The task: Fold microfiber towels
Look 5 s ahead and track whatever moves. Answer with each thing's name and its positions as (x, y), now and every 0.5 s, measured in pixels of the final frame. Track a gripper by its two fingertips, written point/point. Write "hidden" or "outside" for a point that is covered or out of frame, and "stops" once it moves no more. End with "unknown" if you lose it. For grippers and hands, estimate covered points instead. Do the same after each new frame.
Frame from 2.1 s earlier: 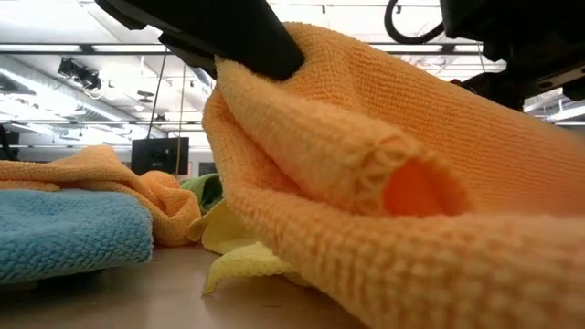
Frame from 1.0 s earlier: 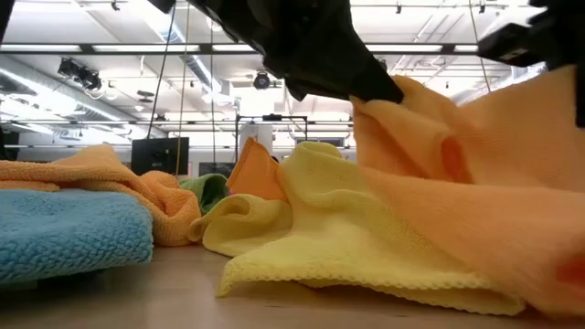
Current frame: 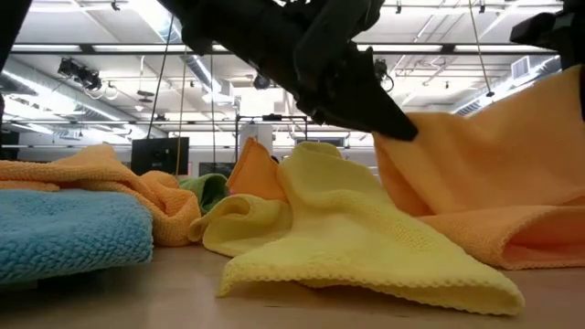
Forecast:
orange microfiber towel: (498, 178) (489, 183) (492, 182) (495, 182) (499, 185) (503, 188) (503, 201) (507, 200) (505, 210) stops
robot's left gripper: (412, 135)/(414, 134) (398, 137)/(399, 137) (402, 129)/(403, 128) (413, 114)/(415, 112) (442, 127)/(445, 126) (451, 130)/(453, 129) (466, 167)/(469, 166) (477, 159)/(482, 157) (476, 157)/(493, 150) (482, 144)/(510, 129) (475, 140)/(509, 125)
robot's right gripper: (583, 120)/(579, 120) outside/(583, 153) (578, 164)/(574, 163) outside/(580, 163) outside outside outside outside outside outside outside

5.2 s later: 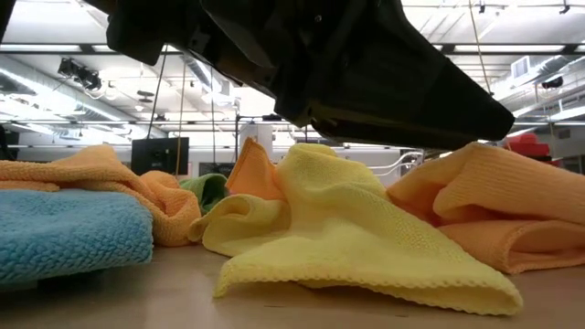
orange microfiber towel: (505, 207) (510, 206) (507, 212) (504, 218) (503, 221) (505, 224) (512, 230) stops
robot's left gripper: (476, 140)/(507, 126) (478, 138)/(509, 123) (479, 137)/(509, 122) (502, 90)/(544, 59) (459, 180)/(492, 176) (468, 187)/(503, 181) (447, 221)/(477, 223) (448, 221)/(477, 222) (447, 222)/(478, 221) (445, 227)/(475, 228) (440, 232)/(469, 234)
robot's right gripper: outside outside outside outside outside outside outside outside/(556, 125) outside/(549, 248) (562, 156)/(517, 164) (551, 142)/(511, 151)

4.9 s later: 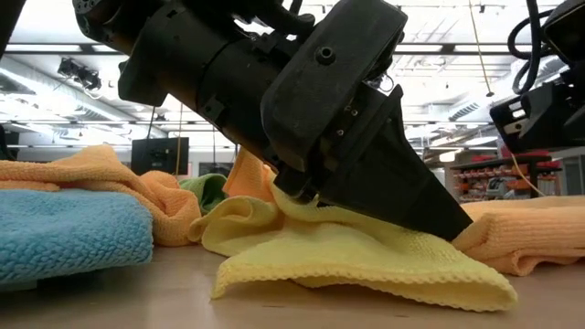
orange microfiber towel: (512, 234) (503, 233) (503, 233) (503, 233) (503, 233) (503, 233) (501, 231) (498, 227) stops
robot's left gripper: (440, 232)/(469, 234) (447, 183)/(474, 176) (447, 176)/(475, 168) (444, 180)/(472, 172) (440, 186)/(466, 180) (440, 177)/(465, 171) (427, 113)/(448, 104) (428, 114)/(446, 107) (416, 116)/(430, 120) (410, 123)/(423, 128) (411, 122)/(424, 126)
robot's right gripper: (563, 136)/(518, 146) (567, 124)/(519, 135) (551, 155)/(502, 150) outside/(522, 189) outside/(500, 168) outside/(533, 164) outside/(522, 208) outside/(558, 191) outside/(503, 143) (517, 248)/(453, 181) (569, 194)/(483, 148)

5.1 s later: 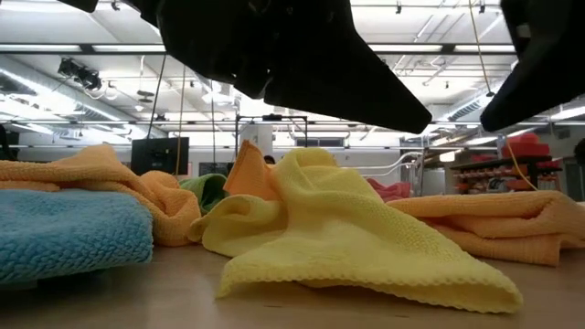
orange microfiber towel: (498, 227) (498, 227) (498, 227) (514, 223) (531, 223) (544, 221) (562, 217) hidden hidden hidden (565, 84)
robot's left gripper: (412, 121)/(426, 124) (408, 125)/(424, 128) (327, 106)/(329, 105) (303, 83)/(303, 79) (305, 80)/(306, 76) (329, 58)/(335, 44) (395, 77)/(417, 62) (505, 21)/outside outside outside outside
robot's right gripper: (568, 161)/(480, 128) (504, 180)/(427, 149) (498, 245)/(442, 194) (530, 261)/(474, 214) outside/(567, 246) outside outside outside outside outside outside

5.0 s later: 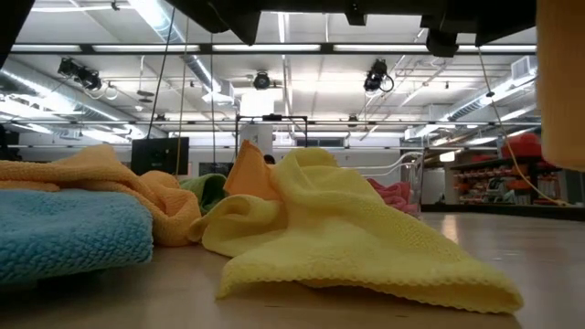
orange microfiber towel: (565, 84) (559, 73) (566, 84) (562, 132) (550, 167) (535, 192) (528, 192) (526, 172) (528, 151) (551, 128) (573, 105)
yellow microfiber towel: (338, 237) (338, 237) (338, 237) (338, 237) (340, 237) (343, 237) (366, 215) (366, 223) (366, 230) stops
robot's left gripper: outside outside outside outside outside (516, 213)/(583, 193) (479, 162)/(525, 151) (489, 149)/(529, 142) (495, 95)/(530, 85) outside outside
robot's right gripper: outside outside outside outside (576, 67)/(572, 68) (537, 104)/(535, 104) (502, 157)/(501, 156) (484, 128)/(482, 127) (507, 42)/(505, 42) outside outside

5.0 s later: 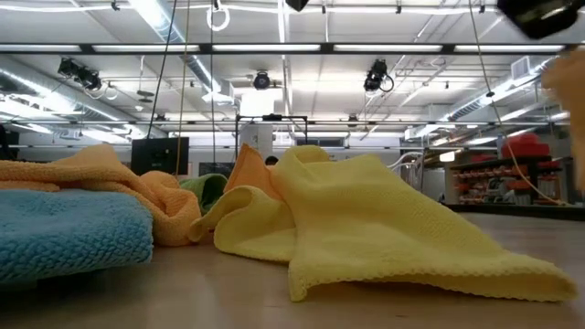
orange microfiber towel: (573, 105) (571, 105) (557, 124) (524, 171) (500, 212) (505, 224) (505, 224) (505, 224) (507, 223) (508, 221) (518, 215)
robot's left gripper: outside (440, 43)/(458, 29) (452, 28)/(477, 8) (430, 62)/(440, 60) (412, 106)/(413, 113) (408, 126)/(410, 131) (444, 103)/(451, 100) (478, 146)/(496, 143) (482, 141)/(512, 137) (467, 180)/(494, 185) (473, 179)/(475, 179)
robot's right gripper: outside (554, 1)/(549, 3) outside (562, 56)/(557, 59) (444, 171)/(426, 173) (435, 121)/(415, 132) (507, 160)/(481, 170) (534, 137)/(501, 144) (522, 130)/(493, 135) (538, 126)/(503, 132) (538, 126)/(503, 132)

